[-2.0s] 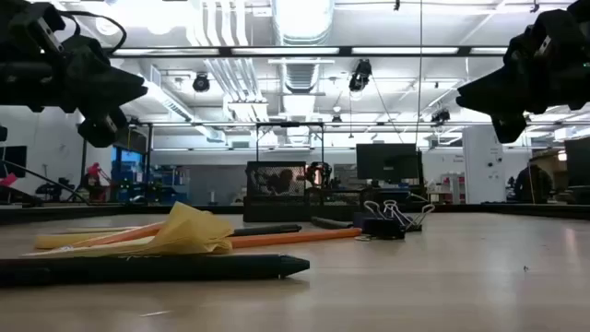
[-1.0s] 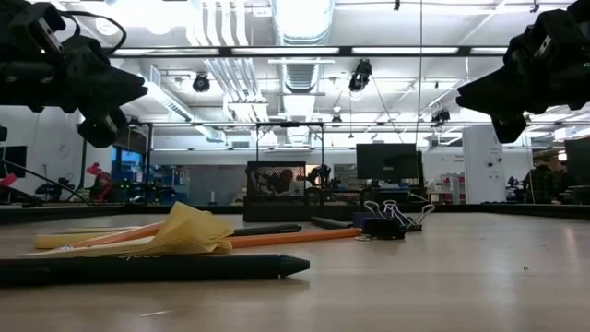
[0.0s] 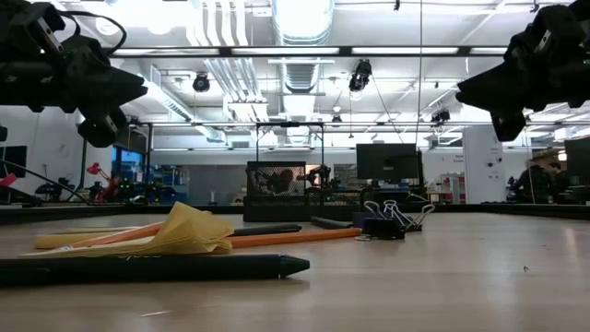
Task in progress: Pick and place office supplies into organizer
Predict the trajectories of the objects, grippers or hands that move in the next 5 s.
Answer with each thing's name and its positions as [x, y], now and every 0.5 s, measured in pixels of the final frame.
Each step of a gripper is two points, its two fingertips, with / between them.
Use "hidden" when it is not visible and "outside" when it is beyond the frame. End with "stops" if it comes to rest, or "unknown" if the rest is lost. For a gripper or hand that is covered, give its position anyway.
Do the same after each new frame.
small black binder clip: [395, 219] [395, 219] [395, 219] [395, 219] [395, 219] [395, 219] [395, 219] [395, 219] [395, 219] [395, 219] [339, 184]
robot's left gripper: [145, 101]/[142, 96] [145, 103]/[143, 98] [147, 105]/[145, 100] [148, 101]/[147, 94] [150, 89]/[148, 82] [153, 105]/[152, 99] [153, 90]/[152, 84] [154, 73]/[153, 67] [156, 73]/[154, 66] [158, 81]/[157, 75] [159, 86]/[158, 79]
robot's right gripper: [455, 90]/[453, 97] [422, 56]/[423, 64] [449, 112]/[454, 113] [422, 57]/[426, 60] [431, 78]/[436, 80] [432, 108]/[446, 120] [410, 148]/[423, 160] [394, 206]/[402, 214] [384, 198]/[392, 207] [386, 210]/[390, 216] [383, 213]/[383, 213]

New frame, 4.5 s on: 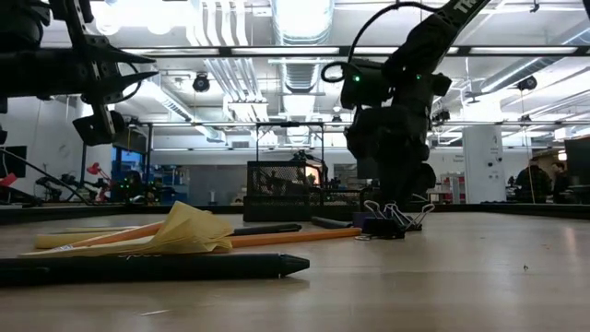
small black binder clip: [395, 219] [339, 184] [284, 149] [269, 183] hidden hidden hidden hidden hidden hidden hidden
small black binder clip: [412, 221] [412, 221] [412, 221] [412, 221] [412, 221] [412, 221] [412, 221] [412, 221] [412, 221] [412, 221] [377, 200]
robot's left gripper: [158, 81]/[157, 75] [159, 86]/[158, 79] [159, 86]/[158, 80] [159, 87]/[158, 81] [158, 91]/[158, 85] [157, 93]/[156, 87] [156, 98]/[156, 92] [157, 108]/[157, 101] [157, 116]/[157, 110] stops
robot's right gripper: [386, 210]/[390, 216] [383, 213]/[383, 213] [285, 148]/[285, 148] [259, 179]/[259, 179] [264, 183]/[272, 184] [377, 164]/[370, 171] [409, 190]/[395, 196] [408, 201]/[392, 209] [409, 217]/[395, 226] [406, 211]/[395, 218] [390, 215]/[390, 215]

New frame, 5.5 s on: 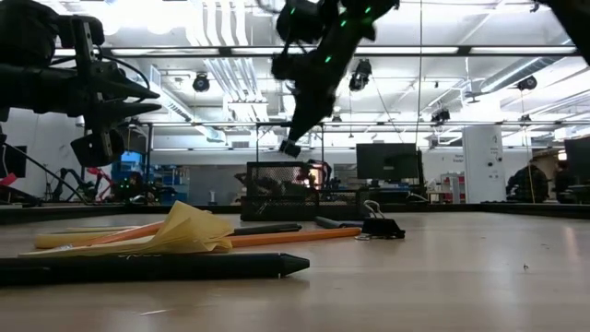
small black binder clip: [290, 147] [275, 183] hidden hidden hidden hidden hidden hidden hidden hidden hidden
large black binder clip: [382, 226] [382, 226] [382, 226] [382, 226] [382, 226] [382, 226] [382, 226] [383, 226] [377, 219] [346, 182] [297, 186]
robot's left gripper: [158, 116]/[158, 110] [158, 116]/[157, 110] [157, 117]/[157, 111] [158, 117]/[157, 111] [157, 117]/[157, 111] [153, 115]/[152, 109] [151, 114]/[150, 108] [151, 124]/[150, 118] [150, 134]/[149, 128] [150, 133]/[150, 127] [152, 129]/[151, 123]
robot's right gripper: [289, 145]/[289, 145] [272, 171]/[274, 171] [339, 149]/[330, 154] [405, 182]/[381, 184] [399, 185]/[375, 192] [384, 198]/[381, 199] [380, 225]/[384, 221] [368, 211]/[375, 208] [375, 215]/[378, 214] [332, 170]/[332, 170] [288, 169]/[288, 169]

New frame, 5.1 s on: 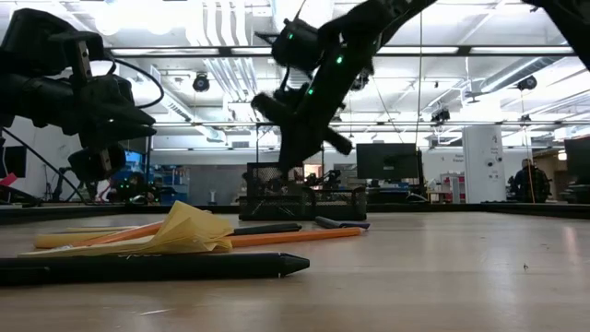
purple binder clip: [353, 225] [353, 225] [353, 225] [353, 225] [353, 225] [353, 225] [351, 225] [348, 225] [338, 220] [313, 207] [287, 195]
dark gray pen: [328, 223] [328, 223] [328, 223] [328, 223] [328, 223] [328, 223] [323, 224] [313, 224] stops
robot's right gripper: [280, 173]/[280, 173] [271, 169]/[274, 170] [318, 176]/[317, 178] [312, 183]/[333, 189] [352, 195]/[370, 197] [341, 203]/[360, 205] [346, 212]/[363, 212] [341, 227]/[357, 227] [349, 242]/[356, 241] [299, 164]/[302, 165] [267, 177]/[273, 178]

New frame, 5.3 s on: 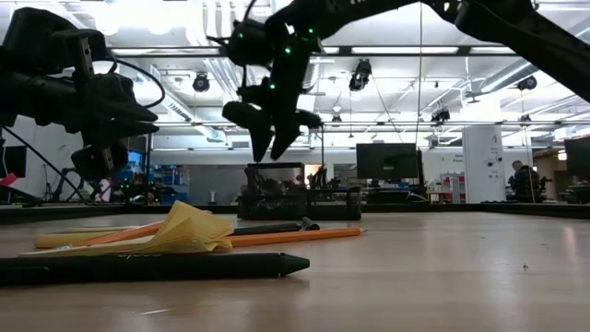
robot's left gripper: [155, 125]/[154, 118] [156, 122]/[155, 115] [172, 77]/[169, 70] [122, 132]/[122, 132] [114, 116]/[110, 105] [138, 155]/[137, 146] [191, 148]/[196, 138] [198, 180]/[210, 177] [195, 188]/[209, 184] [147, 211]/[165, 205] [156, 210]/[177, 203]
robot's right gripper: [258, 161]/[272, 160] [315, 159]/[328, 164] [316, 137]/[327, 146] [243, 142]/[239, 142] [221, 166]/[205, 160] [258, 151]/[265, 150] [390, 85]/[401, 88] [444, 89]/[453, 94] [438, 81]/[446, 86] stops

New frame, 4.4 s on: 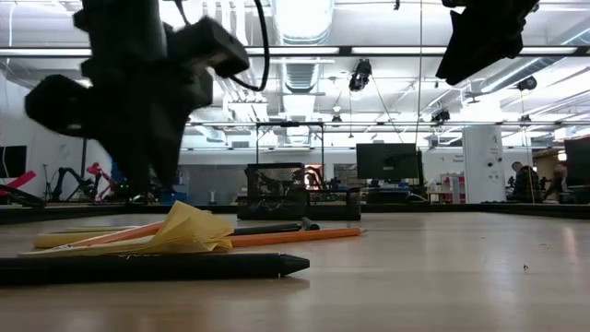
orange pencil with eraser: [128, 235] [128, 235] [128, 235] [118, 240] [116, 242] [118, 242] [148, 162] [173, 149] [177, 222] stops
robot's left gripper: [150, 196]/[168, 190] [156, 225]/[176, 219] [117, 214]/[138, 209] [129, 225]/[150, 219] [130, 245]/[151, 241] [131, 246]/[132, 246] [170, 161]/[170, 161] [173, 77]/[173, 77] [195, 103]/[195, 103] [193, 154]/[198, 153] [204, 179]/[204, 179]
robot's right gripper: [438, 80]/[446, 86] [439, 81]/[447, 87] [438, 80]/[446, 86] [438, 80]/[446, 86] [438, 81]/[446, 86] [439, 81]/[446, 86] [439, 82]/[447, 87] [440, 85]/[447, 90] [440, 87]/[448, 90] [418, 97]/[425, 107] [349, 100]/[349, 101]

